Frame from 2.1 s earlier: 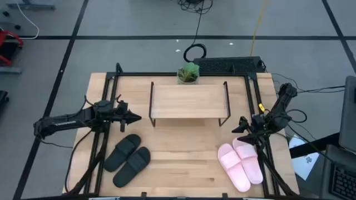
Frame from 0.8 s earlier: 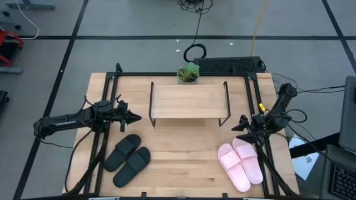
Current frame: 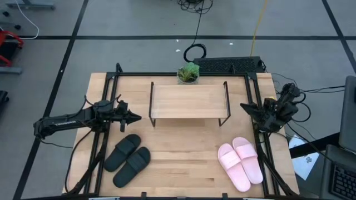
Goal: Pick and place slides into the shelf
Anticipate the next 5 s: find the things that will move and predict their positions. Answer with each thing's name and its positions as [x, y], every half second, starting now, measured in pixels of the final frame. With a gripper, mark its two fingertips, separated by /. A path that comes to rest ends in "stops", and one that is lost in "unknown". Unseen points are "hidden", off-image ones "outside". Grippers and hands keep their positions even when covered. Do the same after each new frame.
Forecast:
robot's left gripper: [142, 118]/[142, 119] [135, 104]/[134, 104] [93, 110]/[92, 111] [106, 102]/[104, 103] [124, 109]/[124, 109] [120, 126]/[120, 126] [115, 135]/[115, 135] [108, 145]/[108, 146] [109, 151]/[110, 152] [113, 155]/[113, 156] [112, 149]/[115, 154]
robot's right gripper: [245, 107]/[241, 103] [267, 104]/[261, 94] [261, 110]/[257, 99] [259, 112]/[254, 102] [256, 115]/[251, 105] [250, 109]/[247, 100] stops

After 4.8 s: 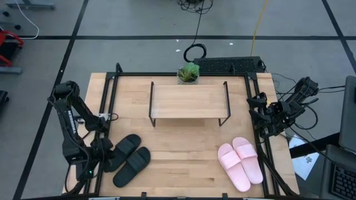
black slide sandal: [122, 153] [122, 153] [122, 153] [129, 150] [134, 148] [136, 147] [131, 146] [127, 137] [156, 110] [175, 94] [171, 98]
robot's left gripper: [113, 153]/[116, 156] [110, 144]/[115, 151] [112, 143]/[117, 148] [123, 141]/[127, 146] [132, 142]/[132, 142] [133, 141]/[133, 141] [129, 139]/[129, 139] [127, 127]/[127, 127] [151, 95]/[151, 95] [171, 89]/[171, 89] [163, 93]/[163, 93]
robot's right gripper: [249, 109]/[247, 99] [249, 109]/[247, 99] [249, 109]/[247, 100] [248, 108]/[246, 98] [244, 104]/[244, 96] [244, 104]/[244, 96] [244, 104]/[244, 96] [245, 104]/[244, 96] [251, 96]/[250, 89] [252, 91]/[252, 85] [249, 89]/[252, 83]

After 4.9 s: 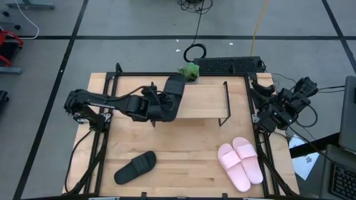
black slide sandal: [172, 98] [167, 100] [164, 101] [164, 101] stops
robot's left gripper: [165, 93]/[165, 93] [159, 96]/[159, 96] [157, 97]/[157, 97] [156, 97]/[156, 97] [155, 97]/[155, 97] [154, 97]/[154, 97] stops

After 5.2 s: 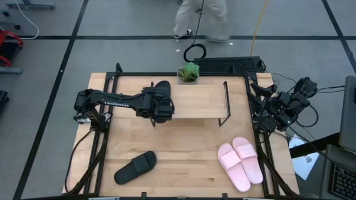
robot's left gripper: [151, 97]/[155, 97] [152, 98]/[155, 97] [154, 98]/[158, 98] [162, 112]/[165, 113] [156, 142]/[158, 144] [142, 157]/[144, 161] [130, 157]/[130, 160] [130, 163]/[128, 167] [133, 161]/[132, 165] [134, 162]/[132, 165] [136, 164]/[134, 167]
robot's right gripper: [247, 92]/[250, 85] [247, 92]/[250, 85] [247, 92]/[250, 85] [247, 92]/[250, 85] [247, 92]/[250, 85] [246, 92]/[250, 85] [245, 95]/[247, 88] [243, 97]/[245, 90] stops

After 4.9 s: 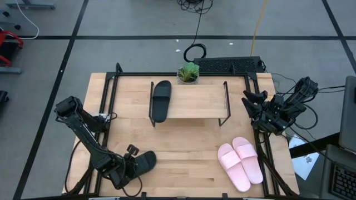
black slide sandal: [136, 167] [136, 167] [137, 167] [137, 167] [138, 166] [140, 165] [142, 164] [143, 164] [144, 164] [149, 163] [162, 151]
robot's left gripper: [135, 163]/[133, 166] [136, 162]/[135, 165] [136, 164]/[134, 167] [135, 165]/[133, 168] [138, 162]/[136, 165] [139, 162]/[137, 165] [141, 160]/[141, 160] [142, 160]/[142, 160] [143, 158]/[143, 158] [149, 155]/[149, 155] [160, 142]/[160, 142]

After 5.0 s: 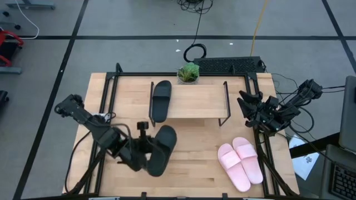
black slide sandal: [162, 151] [176, 125] [183, 106] [182, 103] [180, 102] [179, 100] stops
robot's left gripper: [160, 142]/[160, 142] [178, 114]/[178, 114] [184, 94]/[184, 94] [181, 94]/[181, 94] [181, 95]/[181, 95] [179, 93]/[179, 93] [178, 93]/[178, 93] [175, 94]/[176, 95] [175, 93]/[175, 96] stops
robot's right gripper: [238, 97]/[240, 91] [240, 95]/[242, 89] [243, 92]/[245, 86] stops

